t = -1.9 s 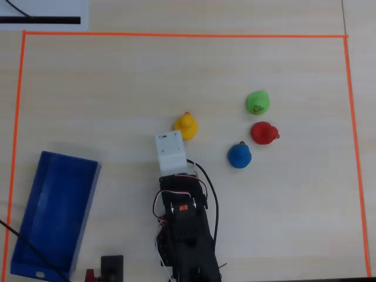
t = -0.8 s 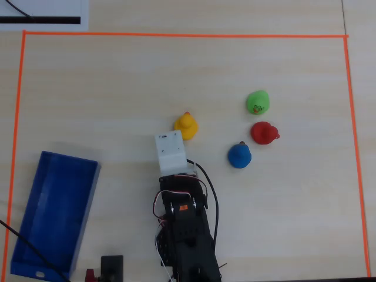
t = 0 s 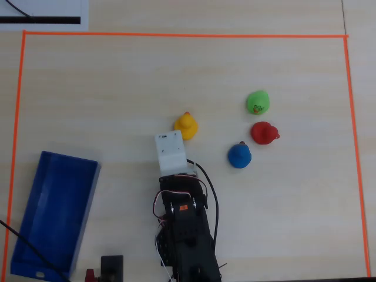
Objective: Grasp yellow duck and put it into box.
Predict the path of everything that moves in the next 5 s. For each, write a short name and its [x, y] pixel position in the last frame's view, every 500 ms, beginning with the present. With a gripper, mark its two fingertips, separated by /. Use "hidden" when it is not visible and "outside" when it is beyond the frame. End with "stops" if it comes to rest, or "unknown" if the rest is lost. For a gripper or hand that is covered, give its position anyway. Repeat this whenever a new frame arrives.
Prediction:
gripper: [176, 177]/[176, 177] [178, 177]/[178, 177] [177, 177]/[177, 177] [178, 143]/[178, 143] [186, 123]/[167, 121] [195, 117]/[171, 111] [201, 122]/[180, 115] [204, 123]/[202, 122] [180, 127]/[177, 127] [149, 192]/[147, 193] [83, 209]/[80, 210]

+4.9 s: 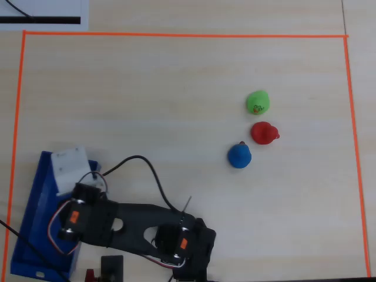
yellow rubber duck: hidden [39, 216] [61, 207] [76, 202] stops
gripper: [95, 207]/[92, 208] [49, 210]/[46, 211] [51, 197]/[44, 199] [57, 188]/[51, 190] [132, 137]/[132, 137] [182, 170]/[182, 170] [183, 179]/[183, 179] [182, 176]/[182, 176] [182, 175]/[182, 175] [182, 175]/[182, 175] [182, 175]/[176, 174]

